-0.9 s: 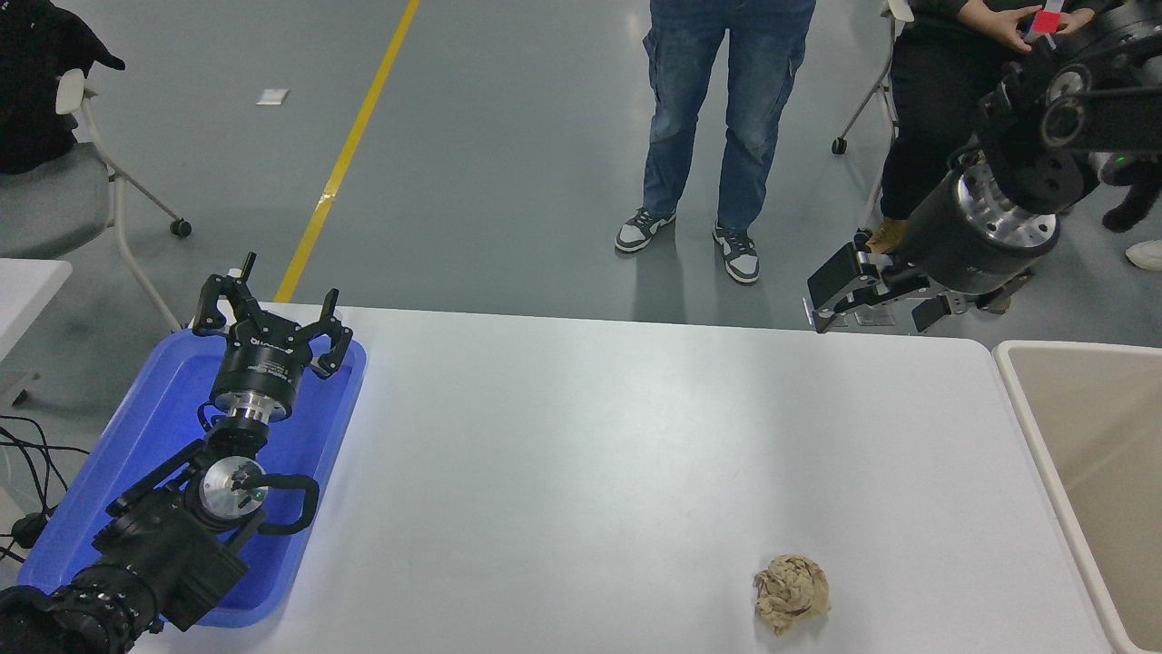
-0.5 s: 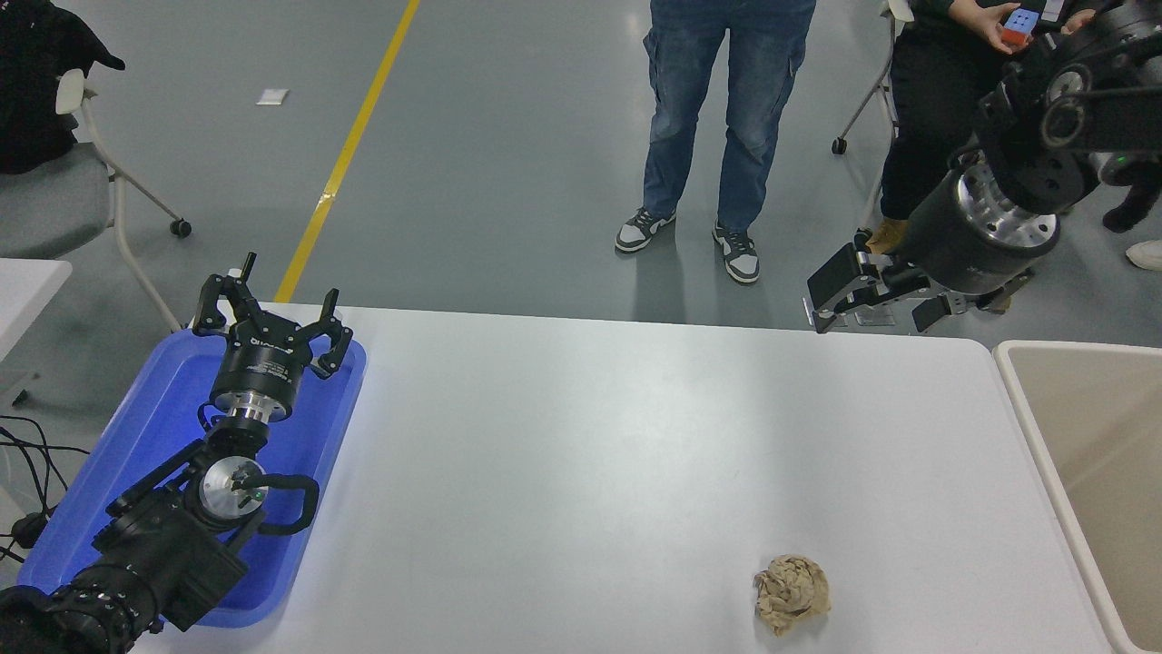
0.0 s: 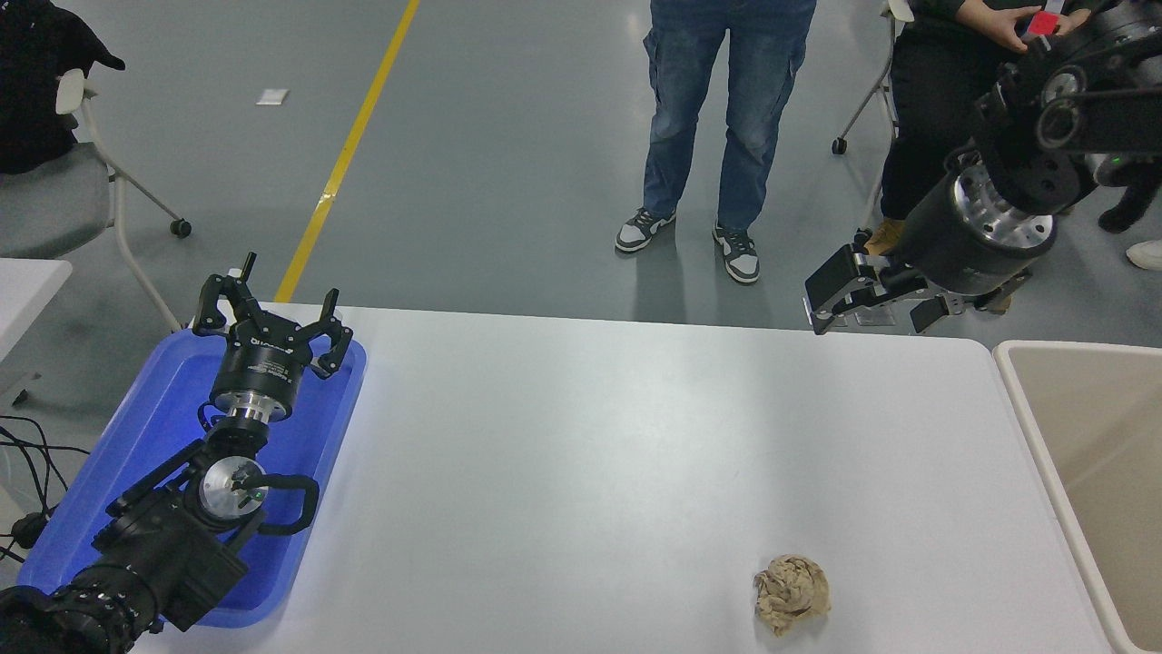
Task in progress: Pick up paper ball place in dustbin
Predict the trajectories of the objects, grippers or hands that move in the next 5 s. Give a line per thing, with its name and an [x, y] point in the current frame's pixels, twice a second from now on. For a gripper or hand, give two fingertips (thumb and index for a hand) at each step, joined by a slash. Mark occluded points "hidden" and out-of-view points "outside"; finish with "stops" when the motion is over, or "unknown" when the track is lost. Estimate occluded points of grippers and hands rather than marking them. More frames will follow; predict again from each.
crumpled brown paper ball: [792, 592] [792, 592] [792, 592] [792, 592] [792, 592] [792, 592] [792, 592] [790, 593] [789, 586] [804, 545] [845, 435]
colourful puzzle cube: [1042, 25] [1032, 30] [1031, 31] [1029, 34] [1018, 38] [1022, 35] [1036, 30] [1032, 34] [1026, 35] [1037, 29] [1035, 31]
seated person's left hand (image side): [1039, 9]/[1028, 49] [1031, 10]/[1020, 51] [1030, 10]/[1022, 52] [1028, 14]/[1021, 57] [1016, 18]/[1007, 63] [1020, 16]/[1012, 61] [1034, 11]/[1029, 54] [1031, 13]/[1024, 55] [1026, 14]/[1011, 56] [1035, 9]/[1028, 53] [1033, 11]/[1026, 54]
robot's right gripper: [822, 321]/[915, 321] [822, 328]/[915, 326] [825, 324]/[917, 324] [823, 367]/[911, 368] [784, 468]/[862, 469] [773, 527]/[849, 530] [761, 553]/[835, 559] [758, 574]/[826, 580] [787, 574]/[789, 574] [799, 535]/[799, 535] [844, 415]/[844, 415]

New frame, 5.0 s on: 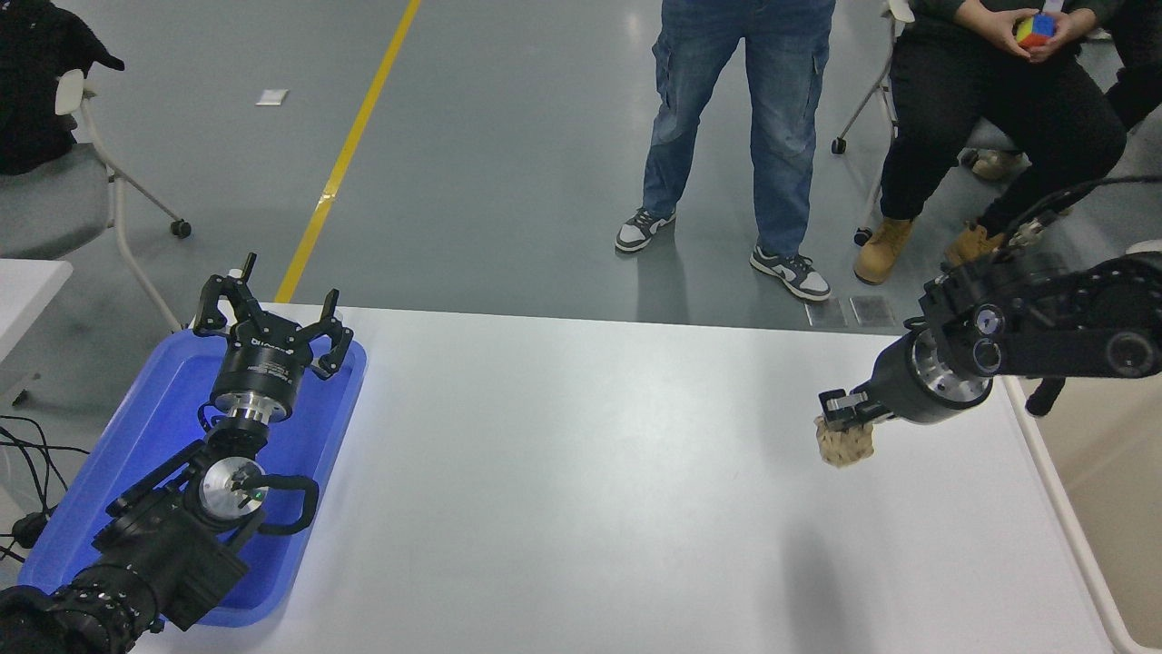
crumpled brown paper ball: [844, 438] [869, 328] [897, 284] [1015, 266] hidden [1160, 429] [1157, 447] hidden hidden hidden hidden
colourful puzzle cube: [1035, 31] [1038, 31] hidden hidden [1040, 60] [1047, 44] [1048, 28] [1032, 28] stops
seated person's right hand (image side): [1057, 16]/[1035, 51] [1057, 18]/[1039, 48] outside outside [1053, 47]/[1042, 78] [1061, 30]/[1045, 61] [1066, 15]/[1050, 42] [1061, 16]/[1052, 36] [1062, 16]/[1046, 42] stops
standing person's hand: outside [852, 13]/[839, 31] [962, 87]/[947, 110] [1043, 134]/[1025, 155] outside outside outside outside [1086, 454]/[1078, 474] outside outside
robot's right gripper: [842, 419]/[842, 419] [870, 299]/[870, 299] [893, 259]/[893, 259] [1040, 249]/[1040, 249] outside outside outside outside outside [1119, 185]/[1119, 260] [1103, 65]/[1044, 140]

